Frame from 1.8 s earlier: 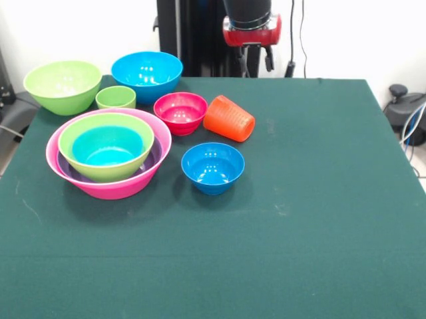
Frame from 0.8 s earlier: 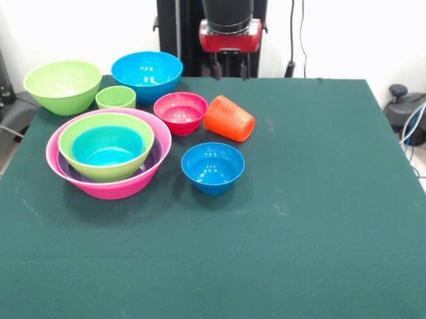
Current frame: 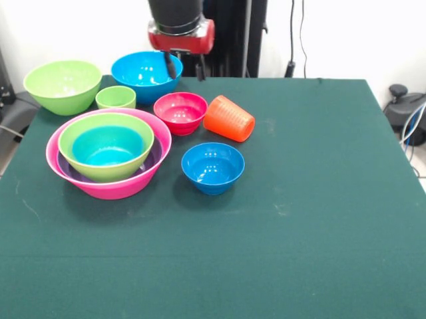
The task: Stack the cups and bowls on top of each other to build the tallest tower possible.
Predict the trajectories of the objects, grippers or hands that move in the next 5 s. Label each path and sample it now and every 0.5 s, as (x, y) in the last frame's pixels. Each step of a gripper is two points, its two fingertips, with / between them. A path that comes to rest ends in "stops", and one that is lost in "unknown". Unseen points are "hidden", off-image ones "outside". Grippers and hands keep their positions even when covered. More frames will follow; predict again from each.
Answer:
gripper: (207, 80)/(186, 79) (173, 86)/(151, 84) (153, 94)/(130, 92) (146, 95)/(124, 94) (147, 95)/(124, 94) (150, 95)/(127, 94) (155, 104)/(132, 103) (159, 109)/(138, 109) (157, 103)/(136, 103) (146, 90)/(125, 89) (141, 82)/(120, 81)

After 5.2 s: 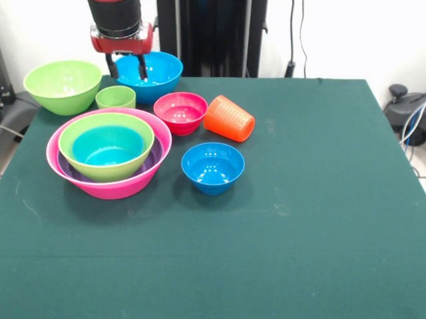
large blue bowl: (147, 76) (147, 76) (147, 76) (147, 76) (147, 76) (147, 76) (147, 76) (143, 77) (140, 78) stops
gripper: (143, 79)/(122, 78) (148, 80)/(129, 80) (154, 81)/(135, 82) (158, 81)/(140, 83) (161, 82)/(143, 84) (159, 84)/(141, 85) (152, 89)/(134, 90) (150, 94)/(132, 95) (147, 95)/(129, 96) (131, 77)/(112, 77) (115, 64)/(95, 61)

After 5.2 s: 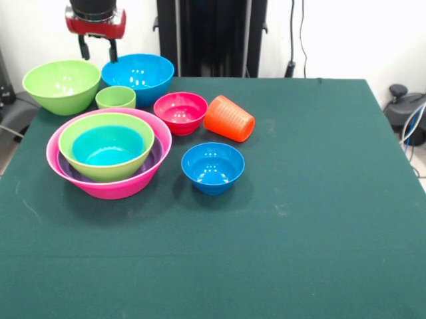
large blue bowl: (138, 79) (138, 79) (138, 80) (142, 81) (149, 82) stops
gripper: (113, 62)/(93, 60) (128, 70)/(109, 68) (155, 84)/(136, 85) (172, 88)/(154, 90) (176, 89)/(158, 91) (168, 87)/(149, 89) (153, 82)/(133, 82) (157, 83)/(137, 84) (163, 85)/(143, 86) (166, 92)/(146, 93) (162, 99)/(143, 100)

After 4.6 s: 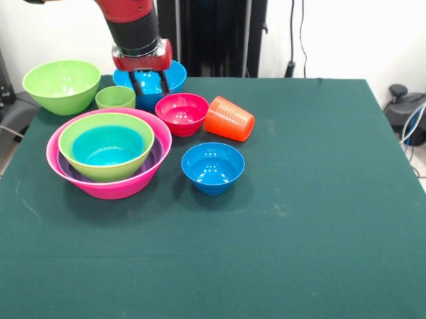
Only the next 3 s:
green cup: (116, 103) (112, 103) (107, 103) (106, 103) (112, 103) stops
gripper: (165, 94)/(146, 94) (161, 100)/(142, 100) (154, 100)/(134, 100) (140, 91)/(119, 90) (128, 82)/(107, 79) (133, 84)/(112, 82) (149, 91)/(129, 90)

